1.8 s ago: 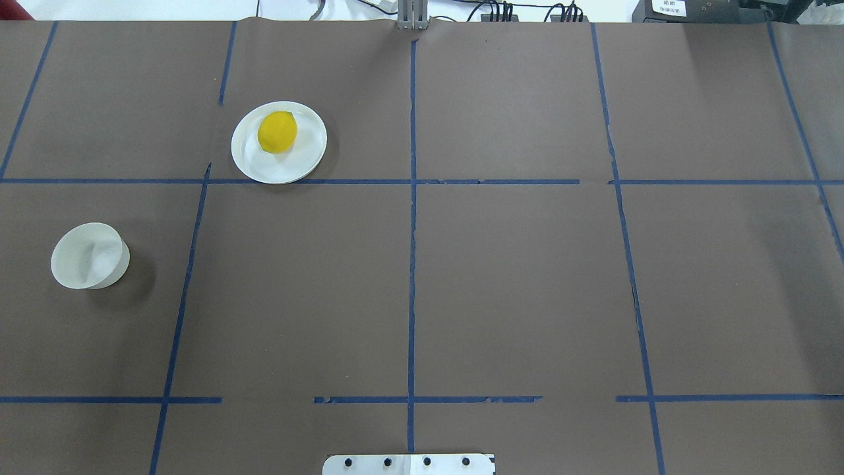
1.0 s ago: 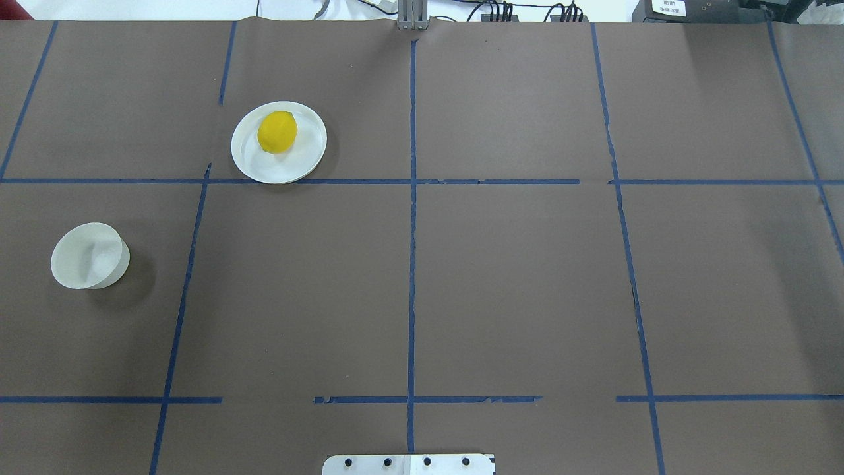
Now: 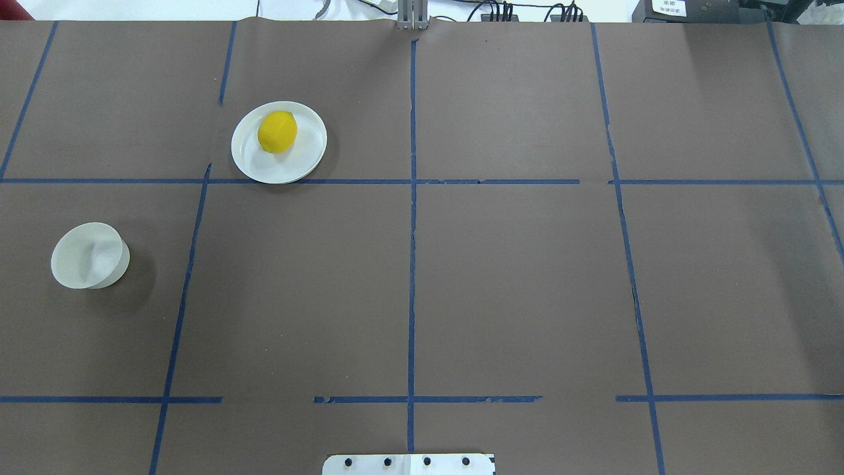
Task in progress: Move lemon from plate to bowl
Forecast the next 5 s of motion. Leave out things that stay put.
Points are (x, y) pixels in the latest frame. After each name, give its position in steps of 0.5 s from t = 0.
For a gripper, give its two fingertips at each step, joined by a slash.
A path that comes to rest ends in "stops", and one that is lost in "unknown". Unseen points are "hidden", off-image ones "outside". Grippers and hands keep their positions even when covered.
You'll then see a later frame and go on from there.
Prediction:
yellow lemon: (277, 132) (277, 132) (277, 132) (277, 132) (277, 132) (277, 132) (277, 132) (279, 133) (266, 117) (210, 157) (147, 206)
black robot gripper: outside (92, 141)/(48, 129) (177, 120)/(133, 112) (253, 105)/(210, 97) (280, 108)/(240, 99) (288, 121)/(249, 112) (296, 134)/(258, 125) (299, 141)/(262, 129) (286, 123)/(248, 112) (231, 161)/(191, 151) (170, 210)/(126, 200)

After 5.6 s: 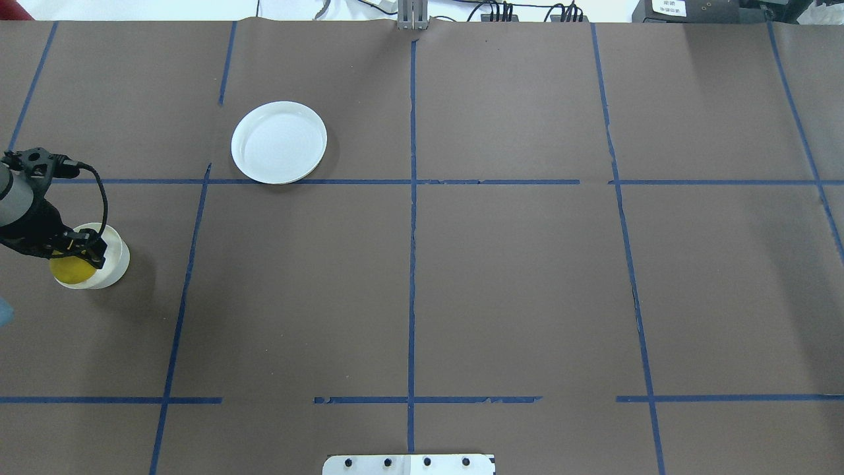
yellow lemon: (74, 263) (75, 261) (86, 262) stops
black robot gripper: (99, 265)/(51, 256) (100, 265)/(53, 255) (111, 259)/(62, 251) (103, 246)/(50, 240) outside outside outside outside outside outside outside

